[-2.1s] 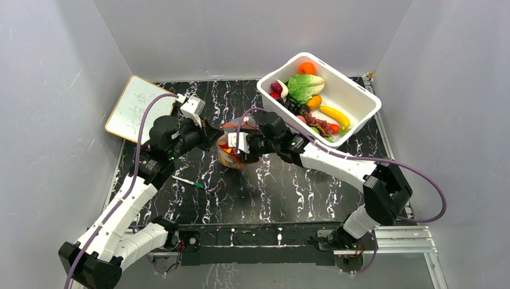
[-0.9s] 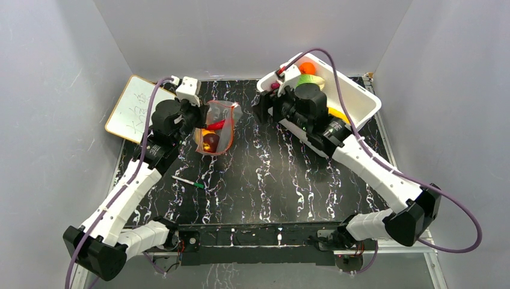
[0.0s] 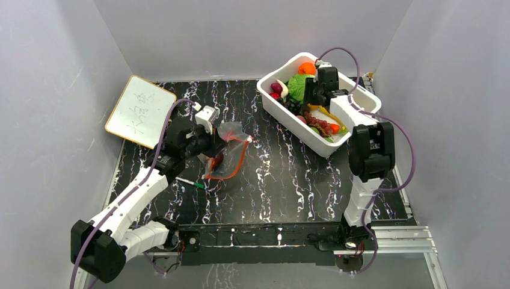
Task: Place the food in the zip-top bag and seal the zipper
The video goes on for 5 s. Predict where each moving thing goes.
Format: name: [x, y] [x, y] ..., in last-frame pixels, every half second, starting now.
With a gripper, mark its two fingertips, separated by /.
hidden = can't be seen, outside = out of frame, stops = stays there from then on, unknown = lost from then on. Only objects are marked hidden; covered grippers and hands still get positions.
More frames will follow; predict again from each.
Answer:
white garlic bulb: [284, 89] [284, 89] [284, 89] hidden hidden [284, 89] [284, 89] [284, 89] [257, 123] [242, 140] [237, 141]
robot's left gripper: [227, 142]/[227, 143] [228, 145]/[228, 145] [228, 145]/[229, 145] [228, 145]/[229, 145] [228, 145]/[228, 145] [228, 144]/[228, 144] [228, 144]/[228, 144] [230, 140]/[231, 140] [233, 133]/[233, 133] stops
robot's right gripper: [304, 99]/[313, 99] [292, 83]/[299, 83] [280, 86]/[287, 86] [281, 88]/[288, 86] [281, 85]/[287, 83] [282, 85]/[284, 84] [286, 80]/[289, 78] [281, 85]/[284, 84] [251, 121]/[254, 120] [240, 134]/[243, 133] [235, 136]/[237, 135]

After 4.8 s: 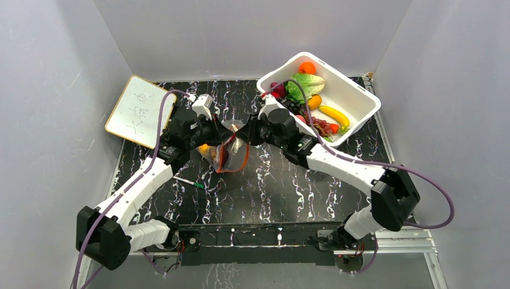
clear zip-top bag with orange zipper: [226, 147] [226, 146] [226, 144] [226, 146] [227, 147] [229, 149] [230, 152] [231, 154] stops
white garlic bulb: [237, 140] [237, 142] [242, 144] [236, 144] [234, 153] [235, 158] [234, 161] [233, 163] stops
dark red plum: [223, 155] [225, 155] [230, 152] [227, 156] [227, 157] [228, 160] [227, 162] [226, 165] stops
robot's left gripper: [233, 132]/[233, 132] [231, 130]/[232, 130] [232, 130]/[232, 130] [233, 131]/[233, 131] [232, 131]/[233, 131] [228, 135]/[228, 135] [231, 139]/[232, 140] [231, 144]/[231, 144] stops
robot's right gripper: [236, 132]/[239, 132] [235, 138]/[237, 138] [248, 135]/[251, 135] [238, 136]/[242, 135] [234, 141]/[246, 138] [245, 130]/[258, 125] [287, 98]/[301, 98] [309, 97]/[324, 100] [316, 100]/[337, 104] [320, 108]/[339, 103] [321, 115]/[335, 109]

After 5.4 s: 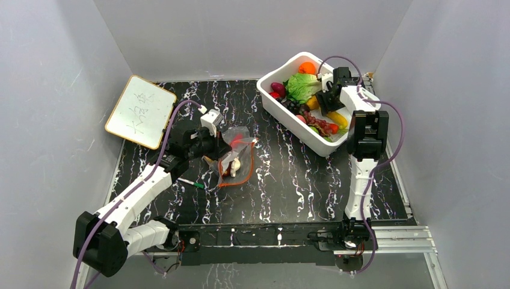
clear zip-top bag with orange zipper: [232, 156] [231, 156] [230, 155] [230, 151] [231, 148] stops
white garlic bulb: [235, 166] [235, 165] [235, 164] [236, 161] [238, 156] [236, 154] [234, 154] [228, 154] [225, 155] [223, 156] [221, 156]
yellow banana: [335, 117] [332, 112] [329, 108] [316, 104] [289, 116] [261, 135] [246, 146] [239, 146] [235, 148] [234, 150] [233, 153]
dark red plum: [228, 168] [227, 167] [227, 166] [230, 162] [232, 157] [229, 155] [226, 156] hidden hidden hidden hidden
robot's left gripper: [231, 147]/[232, 147] [231, 147]/[231, 147] [227, 142]/[228, 143] [230, 137]/[231, 137] [233, 131]/[234, 131] stops
robot's right gripper: [323, 114]/[332, 110] [323, 113]/[330, 110] [320, 105]/[327, 103] [306, 96]/[314, 96] [277, 108]/[284, 108] [243, 132]/[249, 132] [235, 138]/[241, 139] [233, 138]/[240, 139] [233, 134]/[247, 135] [237, 138]/[247, 137] [231, 159]/[239, 155]

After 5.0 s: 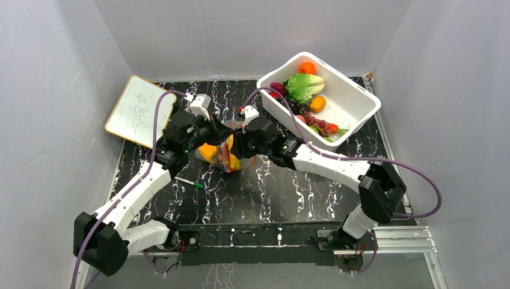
yellow banana: [233, 153] [232, 153] [232, 153] [232, 154] [233, 158] [235, 162] stops
robot's left gripper: [233, 129]/[233, 130] [232, 129]/[232, 129] [229, 129]/[230, 129] [227, 133]/[228, 134] [231, 139]/[231, 139] stops
robot's right gripper: [231, 150]/[238, 147] [232, 145]/[236, 144] [236, 145]/[245, 141] [262, 117]/[275, 114] [300, 97]/[315, 98] [313, 99]/[330, 105] [314, 95]/[329, 104] [315, 97]/[329, 106] [317, 100]/[328, 107] [320, 100]/[332, 106] [322, 94]/[336, 99]

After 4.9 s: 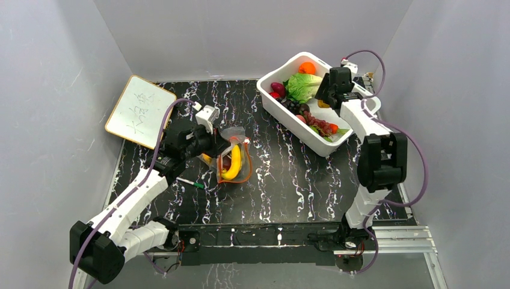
clear zip-top bag with orange zipper: [229, 156] [229, 154] [229, 152] [230, 152] [232, 152] [234, 154] [234, 157] [229, 154] [220, 146] [218, 149] [220, 153]
yellow banana: [234, 163] [235, 161] [235, 159] [236, 161] [238, 164] [240, 164] [239, 164] [234, 159] [225, 150] [223, 153] [226, 159]
small yellow-orange citrus fruit: [324, 101] [294, 110] [264, 120] [247, 133] [237, 143] [235, 144] [231, 149] [225, 146] [215, 138] [211, 139] hidden
red chili pepper: [235, 144] [236, 144] [237, 144] hidden hidden hidden [244, 151] [238, 146] [227, 136] [224, 139] [226, 144]
yellow-orange bell pepper: [207, 156] [210, 155] [212, 154] [214, 155] [216, 156] [218, 159] [217, 160] [211, 157] [201, 150] stops
dark red plum: [226, 163] [227, 161] [228, 159] [229, 159] [231, 160] [232, 160] [231, 161] [226, 157] [217, 149] [215, 153] [218, 157]
robot's left gripper: [230, 142]/[231, 143] [229, 137]/[230, 137] [231, 131]/[231, 132] [232, 131]/[232, 132] [234, 132]/[235, 132] [234, 133]/[234, 133] [232, 137]/[233, 137] [227, 135]/[228, 135] [213, 121]/[214, 121] [220, 133]/[220, 133] [222, 135]/[223, 136]
robot's right gripper: [322, 95]/[335, 100] [303, 96]/[318, 98] [256, 122]/[270, 118] [235, 141]/[247, 138] [232, 147]/[246, 143] [230, 150]/[247, 138] [253, 161]/[259, 144] [256, 153]/[266, 139] [272, 97]/[287, 90] [280, 89]/[290, 84] [276, 88]/[286, 82]

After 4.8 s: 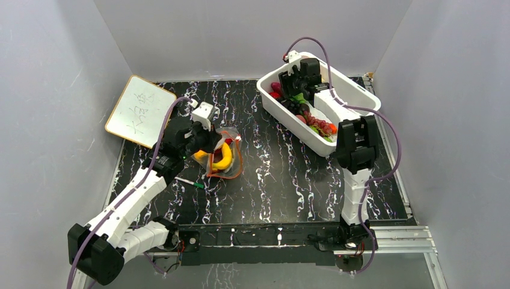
purple sweet potato: [277, 88] [277, 88] [279, 86] [281, 83] [284, 79] [283, 86] [283, 89] [283, 89] [283, 89] [283, 87] [287, 84]
robot's right gripper: [281, 89]/[290, 84] [274, 91]/[284, 84] [275, 87]/[280, 83] [279, 85]/[284, 82] [286, 76]/[290, 74] [292, 80]/[297, 76] [283, 88]/[294, 84] [280, 90]/[292, 89] [280, 92]/[289, 91] [283, 93]/[291, 92] [288, 88]/[297, 86]

